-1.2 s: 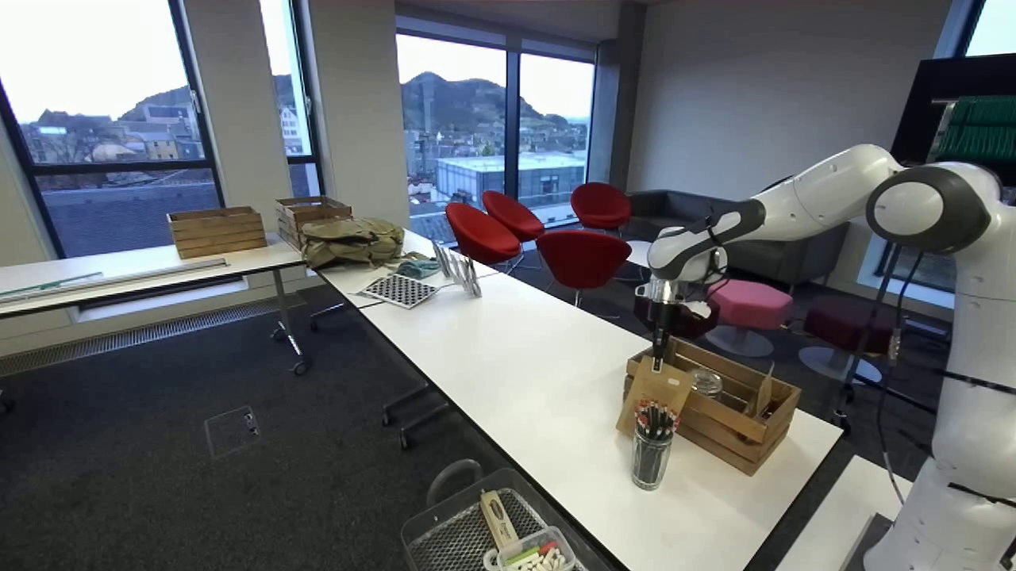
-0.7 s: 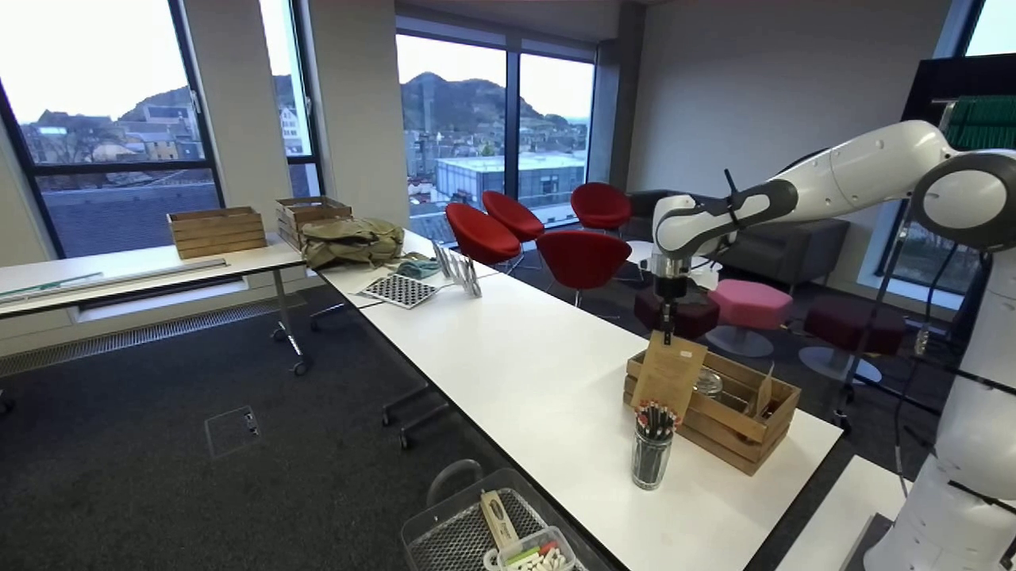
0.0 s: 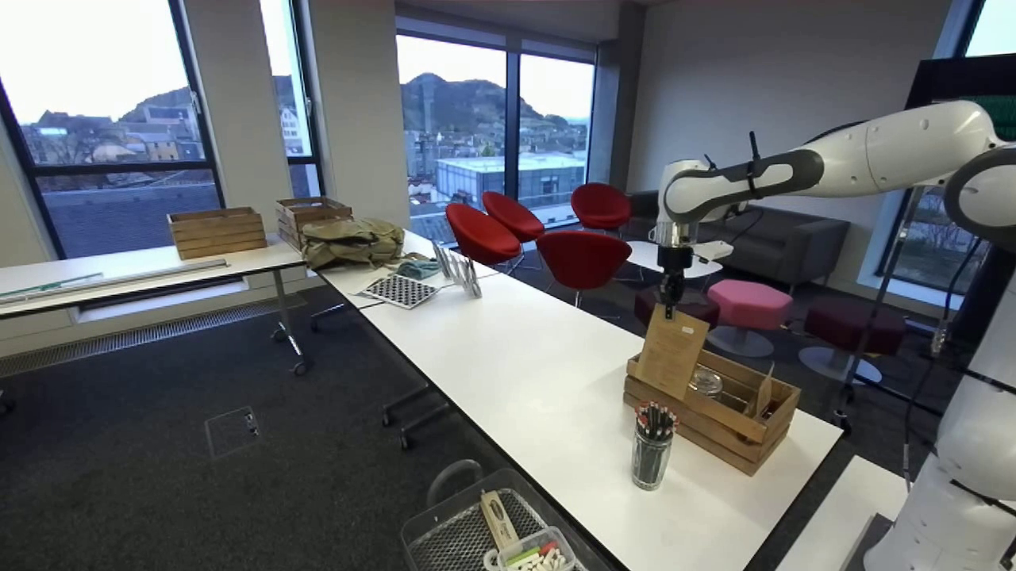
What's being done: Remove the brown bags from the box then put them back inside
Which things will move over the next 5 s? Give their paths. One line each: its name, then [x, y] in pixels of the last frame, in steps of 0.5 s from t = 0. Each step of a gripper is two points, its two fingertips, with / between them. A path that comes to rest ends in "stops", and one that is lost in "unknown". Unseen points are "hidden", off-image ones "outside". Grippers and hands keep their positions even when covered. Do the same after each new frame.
brown paper bag: [670, 352] [658, 336] [663, 326] [666, 323] [665, 330] [664, 336] [664, 339] [666, 337] [668, 338] [670, 347] [672, 358]
gripper: [670, 320]/[669, 320] [660, 304]/[660, 304] [670, 292]/[670, 292] [675, 291]/[675, 291] [675, 300]/[675, 300] [675, 299]/[675, 299] [674, 298]/[674, 298] [676, 298]/[676, 298] [679, 300]/[679, 300] [681, 310]/[681, 310] [681, 333]/[680, 333]

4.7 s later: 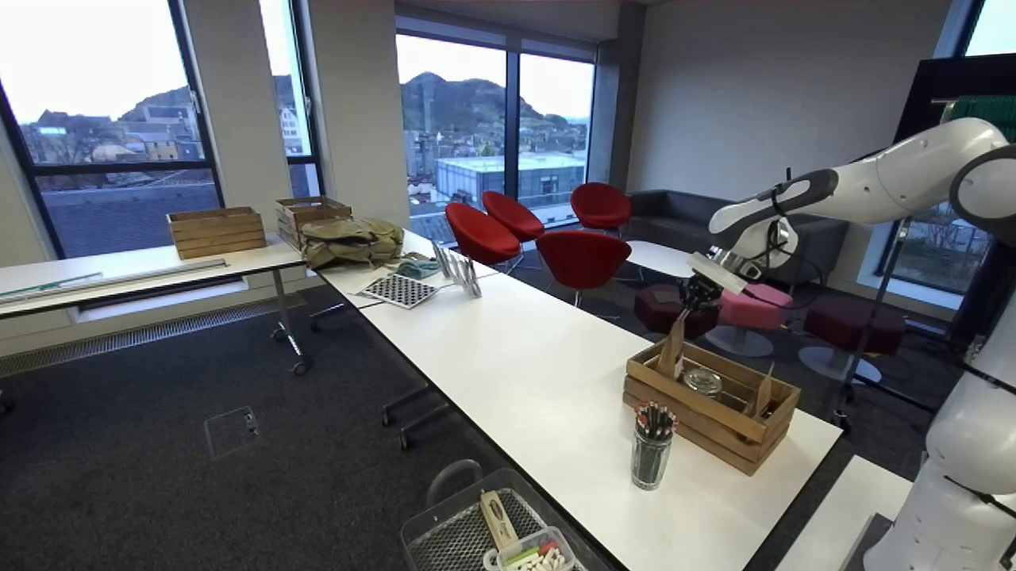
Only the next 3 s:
gripper: [681, 320]/[681, 320] [679, 342]/[679, 342] [690, 359]/[671, 353] [718, 338]/[683, 343] [720, 333]/[691, 348] stops

